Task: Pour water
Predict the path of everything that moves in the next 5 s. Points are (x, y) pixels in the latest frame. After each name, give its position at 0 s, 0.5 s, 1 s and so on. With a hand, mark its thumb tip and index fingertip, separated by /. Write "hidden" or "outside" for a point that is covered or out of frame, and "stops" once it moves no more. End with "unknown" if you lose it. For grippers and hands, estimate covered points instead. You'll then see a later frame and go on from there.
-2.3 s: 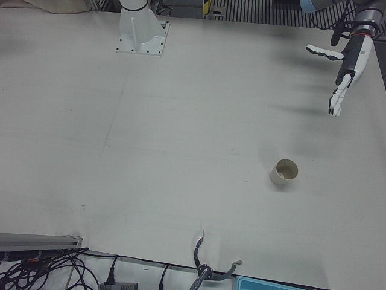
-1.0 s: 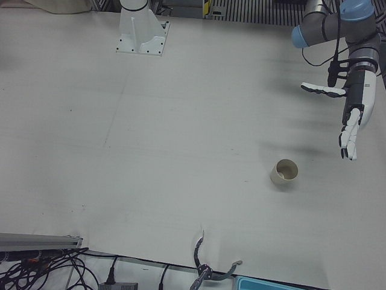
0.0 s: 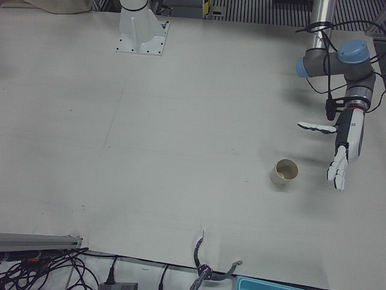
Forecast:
right robot hand: (298, 124)/(331, 179) (284, 142)/(307, 199) (281, 138)/(304, 196) (279, 136)/(302, 195) (279, 139)/(301, 198) (278, 142)/(299, 201) (278, 145)/(298, 203) (278, 146)/(297, 204) (277, 148)/(295, 205) (275, 149)/(291, 204) (270, 150)/(281, 201)

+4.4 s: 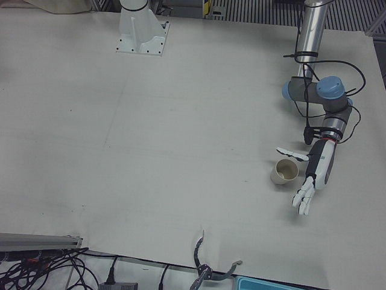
right robot hand: (277, 149)/(294, 205) (272, 150)/(284, 202) (266, 151)/(273, 199) (265, 160)/(271, 184) (266, 165)/(272, 183) (268, 167)/(273, 182) (270, 168)/(274, 181) (272, 168)/(275, 180) (272, 166)/(276, 180) (273, 165)/(277, 180) (275, 159)/(277, 178)

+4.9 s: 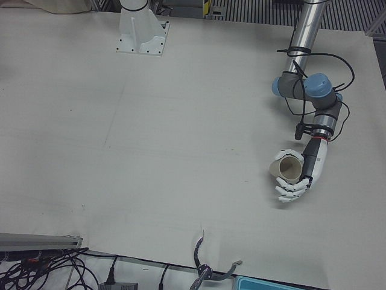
beige cup: (286, 169) (288, 169) (289, 169) (292, 170) (293, 170) (294, 171) (294, 171) (294, 171) (296, 171) (299, 171) (302, 171)
right robot hand: (275, 159)/(277, 178) (276, 160)/(278, 178) (277, 161)/(279, 178) (276, 161)/(279, 179) (277, 163)/(280, 179) (277, 166)/(281, 180) (276, 165)/(282, 181) (274, 163)/(282, 181) (275, 162)/(283, 181) (279, 163)/(285, 182) (283, 163)/(288, 182)

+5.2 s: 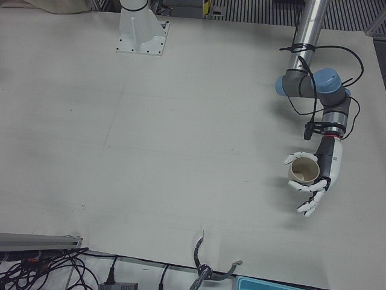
beige cup: (303, 171) (304, 165) (306, 157) (309, 151) (312, 146) (315, 141) (317, 139) (318, 140) stops
right robot hand: (285, 163)/(288, 182) (285, 158)/(288, 175) (287, 151)/(291, 168) (290, 144)/(294, 161) (293, 140)/(297, 156) (296, 136)/(300, 152) (299, 134)/(302, 149) (300, 134)/(304, 149) stops

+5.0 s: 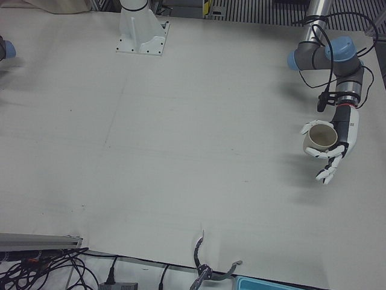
beige cup: (320, 139) (320, 139) (318, 138) (315, 137) (256, 135) (193, 132) (145, 126) (101, 120) (94, 112) (87, 103) (81, 96)
right robot hand: (302, 133)/(306, 149) (302, 133)/(306, 149) (299, 133)/(304, 148) (296, 132)/(300, 148) (242, 128)/(241, 145) (184, 123)/(179, 140) (139, 116)/(131, 133) (99, 108)/(88, 125) (93, 100)/(81, 117) (88, 91)/(73, 110) (82, 84)/(66, 103)

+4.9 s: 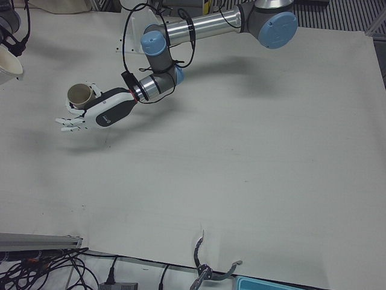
beige cup: (81, 96) (79, 95) (86, 98) (100, 104) (120, 112) (189, 132) (243, 147) (282, 157) (293, 160) (301, 162) (301, 163)
right robot hand: (83, 84)/(66, 103) (80, 82)/(63, 101) (87, 85)/(71, 104) (100, 91)/(84, 109) (118, 98)/(104, 117) (176, 123)/(174, 142) (227, 137)/(228, 156) (263, 148)/(269, 167) (274, 151)/(281, 170) (282, 153)/(290, 173) (282, 149)/(290, 174)

